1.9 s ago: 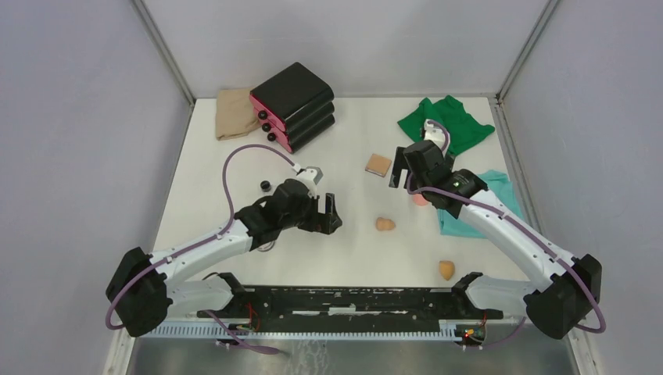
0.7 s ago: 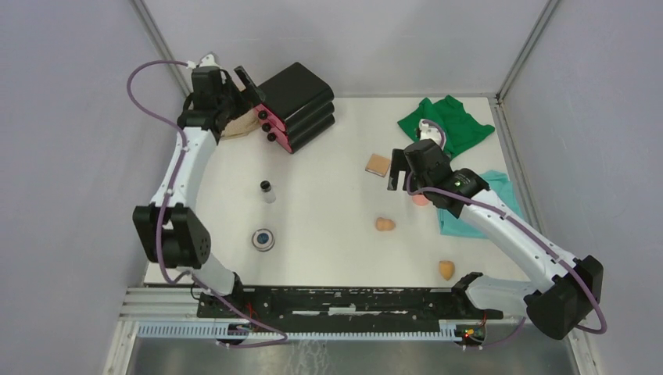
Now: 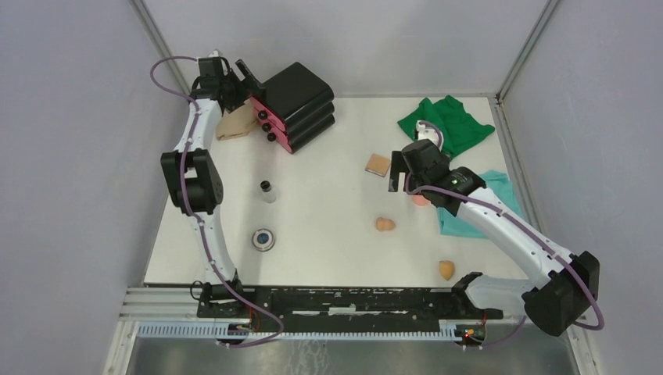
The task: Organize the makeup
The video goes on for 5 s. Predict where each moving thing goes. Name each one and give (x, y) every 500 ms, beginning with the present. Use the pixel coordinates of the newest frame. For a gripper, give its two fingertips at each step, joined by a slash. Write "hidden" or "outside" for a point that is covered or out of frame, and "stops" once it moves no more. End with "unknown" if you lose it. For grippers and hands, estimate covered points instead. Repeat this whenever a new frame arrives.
black drawer organizer: (293, 107) (296, 109) (306, 123) (307, 123) (307, 123) (307, 123) (307, 123) (314, 126) stops
pink drawer with black knob: (287, 102) (290, 104) (305, 120) (306, 120) (306, 120) (306, 120) (306, 120) (314, 121) stops
pink drawer with black knob: (291, 113) (294, 115) (306, 132) (307, 133) (307, 133) (307, 133) (307, 133) (315, 134) stops
robot's left gripper: (244, 101)/(263, 87) (254, 104)/(271, 92) (270, 135)/(291, 127) (254, 115)/(279, 106) (269, 138)/(291, 131) (277, 146)/(301, 142) (264, 131)/(286, 122) (285, 141)/(306, 136) (313, 159)/(344, 158) (310, 155)/(336, 150) (310, 148)/(328, 144)

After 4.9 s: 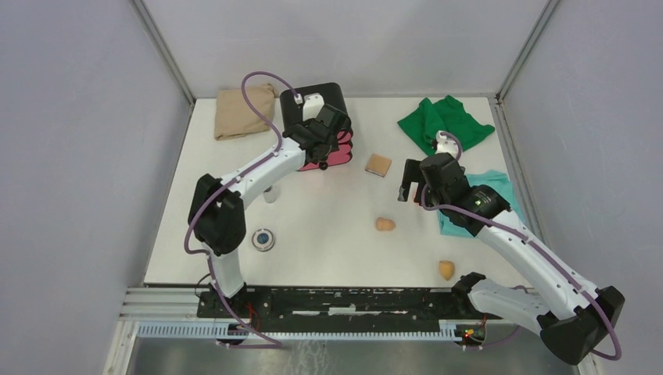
pink drawer with black knob: (317, 121) (317, 121) (322, 131) (325, 141) (329, 150) stops
small clear bottle with black cap: (267, 192) (267, 192) (267, 192) hidden hidden hidden (267, 192) (267, 192) (272, 171) (311, 154) (325, 157)
robot's left gripper: (309, 148)/(328, 143) (317, 147)/(328, 145) (323, 160)/(333, 158) (326, 175)/(345, 173) (328, 181)/(354, 179) (273, 194)/(302, 186) (248, 195)/(274, 183) (258, 189)/(271, 184) (260, 170)/(269, 165) (304, 148)/(311, 145) (316, 151)/(323, 148)

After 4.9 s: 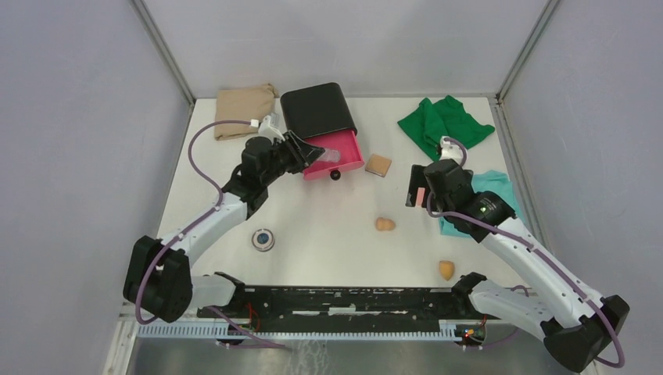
pink drawer with black knob: (329, 152) (330, 154) (330, 155) (330, 155) (330, 155) (328, 150) (322, 132) (319, 123) stops
small clear bottle with black cap: (325, 155) (323, 165) (322, 169) (322, 169) (322, 169) (322, 169) hidden hidden hidden hidden hidden
robot's left gripper: (316, 151)/(323, 149) (309, 149)/(325, 141) (289, 145)/(310, 137) (263, 176)/(289, 166) (270, 133)/(293, 121) (278, 133)/(300, 121) (280, 133)/(302, 121) (275, 122)/(297, 110) (259, 170)/(283, 158) (251, 184)/(276, 172) (251, 191)/(276, 179)
robot's right gripper: (411, 193)/(444, 196) (414, 193)/(448, 196) (414, 193)/(448, 196) (358, 210)/(385, 206) (331, 202)/(358, 195) (315, 177)/(344, 170) (310, 151)/(338, 147) (309, 153)/(337, 147) (322, 168)/(348, 161) (319, 164)/(337, 158) (322, 159)/(332, 156)

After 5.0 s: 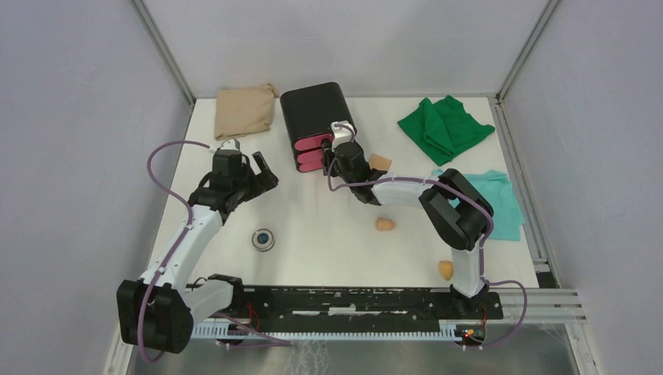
pink drawer with black knob: (319, 136) (323, 147) (327, 159) (330, 168) stops
round blue eyeshadow pot: (263, 239) (263, 239) (263, 239) (263, 239) (263, 239) (268, 231) (292, 198) (322, 166) (327, 170) (329, 179) (329, 179)
robot's left gripper: (251, 191)/(276, 179) (252, 192)/(277, 180) (242, 210)/(268, 197) (245, 227)/(270, 211) (250, 248)/(273, 230) (256, 245)/(272, 232) (282, 195)/(300, 183) (312, 164)/(332, 156) (314, 168)/(336, 160) (315, 166)/(342, 159) (306, 154)/(336, 147)
robot's right gripper: (322, 159)/(332, 156) (327, 169)/(335, 167) (333, 185)/(340, 182) (331, 190)/(358, 183) (360, 197)/(389, 191) (367, 199)/(396, 194) (388, 195)/(420, 193) (414, 200)/(448, 202) (417, 202)/(451, 204) (411, 204)/(444, 205) (380, 216)/(410, 210)

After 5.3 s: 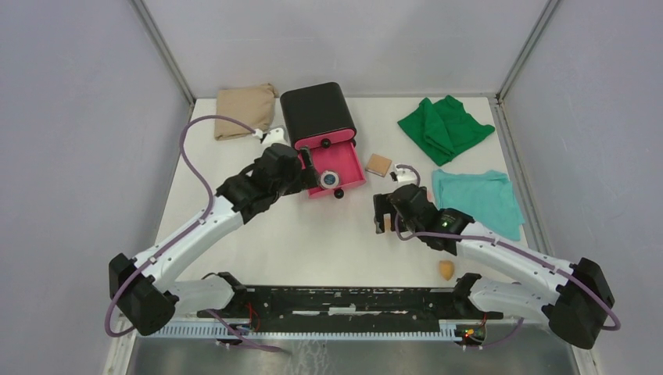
round pink puff: (422, 197) hidden (422, 197) (422, 197) (419, 195) (400, 187) (360, 177) (350, 181) stops
robot's left gripper: (287, 180)/(316, 174) (281, 202)/(310, 196) (278, 202)/(307, 196) (274, 202)/(302, 195) (274, 203)/(302, 195) (271, 201)/(299, 193) (266, 207)/(294, 198) stops
robot's right gripper: (376, 219)/(405, 213) (390, 206)/(420, 211) (402, 187)/(431, 194) (404, 195)/(431, 202) (410, 193)/(426, 197) (402, 183)/(419, 187) (348, 170)/(365, 170) (337, 167)/(361, 167) (378, 153)/(404, 158) (368, 158)/(394, 162) (371, 163)/(395, 169)

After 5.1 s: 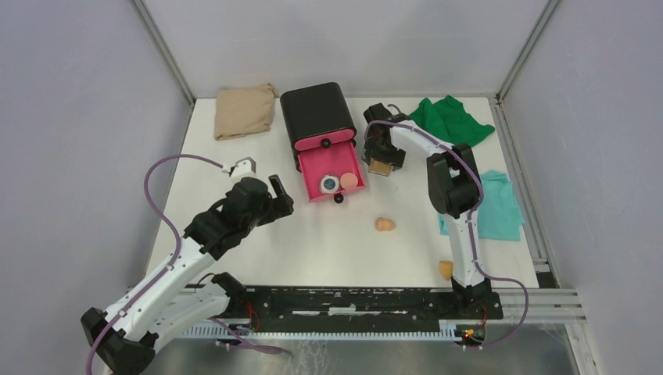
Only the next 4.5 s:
square tan compact: (380, 166) (385, 168) (379, 171) (347, 172) (338, 165) stops
robot's left gripper: (262, 209)/(291, 200) (262, 210)/(290, 200) (258, 207)/(286, 197) (254, 206)/(283, 195) (249, 208)/(277, 195) (247, 210)/(275, 197) (249, 210)/(277, 198) (259, 220)/(286, 210) (260, 219)/(287, 209) (254, 222)/(281, 210)
robot's right gripper: (372, 163)/(394, 168) (382, 171)/(402, 175) (370, 164)/(391, 168) (331, 167)/(352, 167) (328, 163)/(348, 163) (325, 162)/(350, 161) (332, 163)/(359, 162) (347, 225)/(372, 217) (332, 213)/(349, 206) (331, 198)/(340, 194)

